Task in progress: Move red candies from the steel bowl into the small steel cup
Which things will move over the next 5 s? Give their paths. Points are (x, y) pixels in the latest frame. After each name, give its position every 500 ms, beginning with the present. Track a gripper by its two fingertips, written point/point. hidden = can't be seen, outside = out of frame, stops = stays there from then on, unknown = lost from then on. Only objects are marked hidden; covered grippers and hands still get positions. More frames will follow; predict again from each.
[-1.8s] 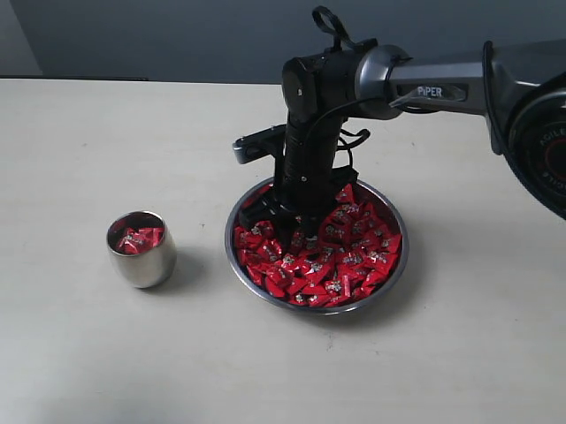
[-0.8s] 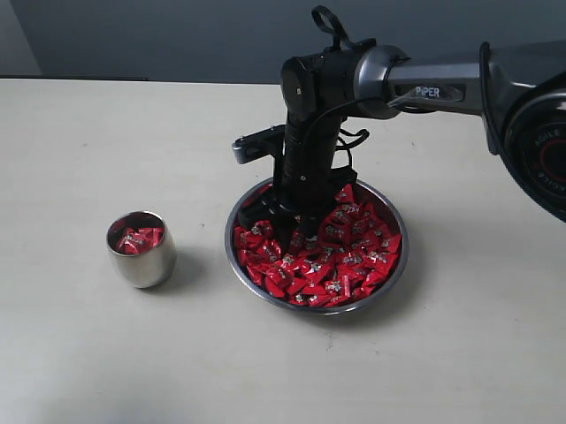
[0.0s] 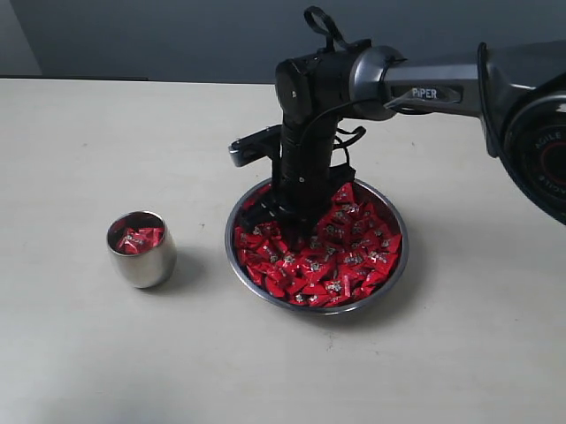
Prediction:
red wrapped candy: (296, 241) (300, 183) (254, 159) (208, 136) (160, 184) (142, 223) (148, 227) (152, 227) stops
robot's right gripper: (294, 250)/(307, 242) (300, 194)/(312, 185) (292, 178)/(306, 169) (204, 120)/(219, 114) (114, 154)/(124, 143) (128, 226)/(135, 212) (127, 231)/(139, 205) (126, 230)/(139, 204) (136, 212)/(150, 186) (151, 204)/(165, 178) (146, 162)/(146, 162)

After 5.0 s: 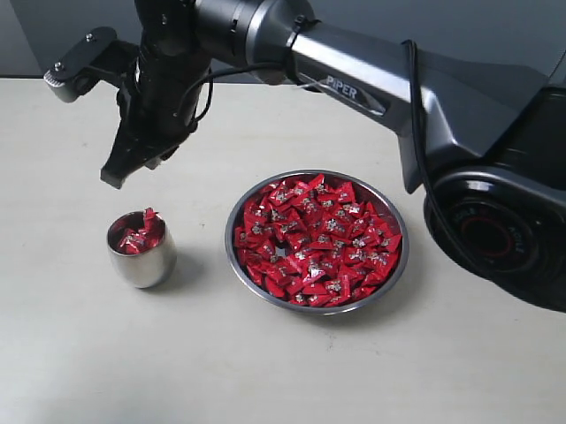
robot's right gripper: (146, 162)/(146, 162) (162, 109)/(162, 109) (205, 54)/(205, 54) outside outside (396, 139)/(396, 139) (366, 169)/(366, 169) (318, 193)/(318, 193) (309, 212)/(326, 201) (301, 205)/(323, 191) (297, 214)/(318, 200)

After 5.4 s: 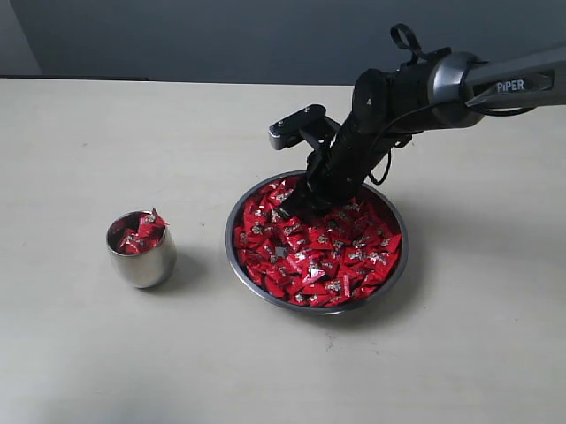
robot's right gripper: (301, 221)/(318, 209) (305, 217)/(315, 209) (300, 161)/(311, 154) (209, 123)/(221, 116) (119, 187)/(128, 175) (124, 215)/(133, 202) (115, 233)/(124, 220) (124, 236)/(132, 223) (123, 238)/(132, 224) (123, 238)/(131, 225) (122, 248)/(137, 225)

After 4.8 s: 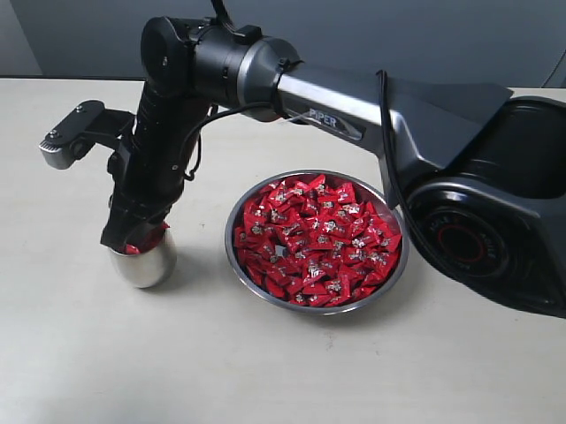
robot's right gripper: (125, 242)/(133, 228) (121, 248)/(136, 224) (92, 203)/(109, 178) (99, 185)/(106, 176) (86, 125)/(86, 125) (141, 83)/(141, 83) (270, 63)/(270, 63) (379, 76)/(379, 76) (422, 80)/(422, 80) outside outside

